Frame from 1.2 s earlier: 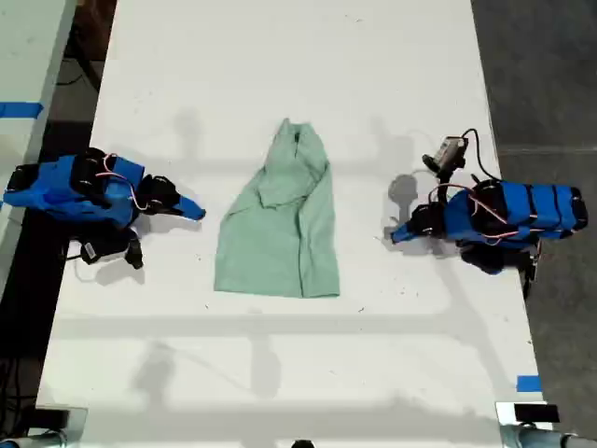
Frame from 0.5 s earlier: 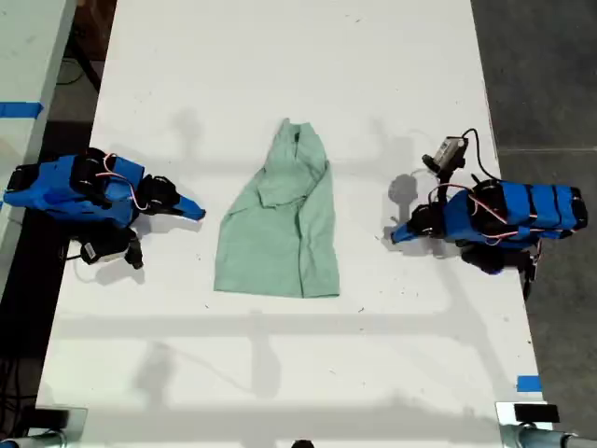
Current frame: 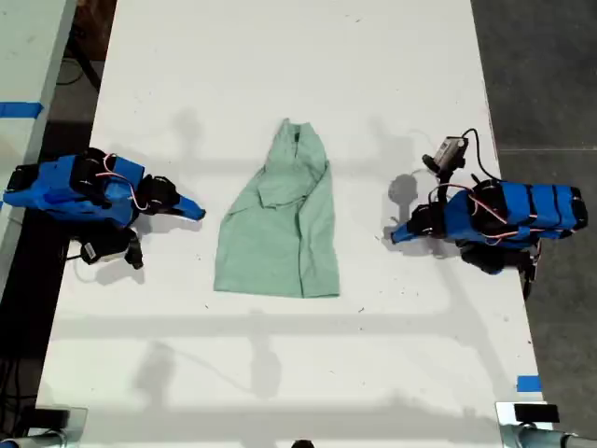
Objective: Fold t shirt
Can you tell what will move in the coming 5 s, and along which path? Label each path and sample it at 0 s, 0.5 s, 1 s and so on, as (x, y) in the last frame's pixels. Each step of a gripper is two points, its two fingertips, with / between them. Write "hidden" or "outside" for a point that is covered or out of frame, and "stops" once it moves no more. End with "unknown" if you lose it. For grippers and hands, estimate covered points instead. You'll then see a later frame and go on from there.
light green t-shirt: (282, 222) (282, 222) (282, 222) (279, 222) (292, 215) stops
robot's left gripper: (204, 216)/(204, 216) (209, 217)/(214, 217) (226, 236)/(238, 237) (234, 230)/(235, 230) (293, 235)/(293, 235) (293, 228)/(294, 228) (222, 206)/(222, 206) (210, 214)/(211, 214) (210, 214)/(210, 214) (207, 216)/(209, 214) (204, 228)/(210, 225)

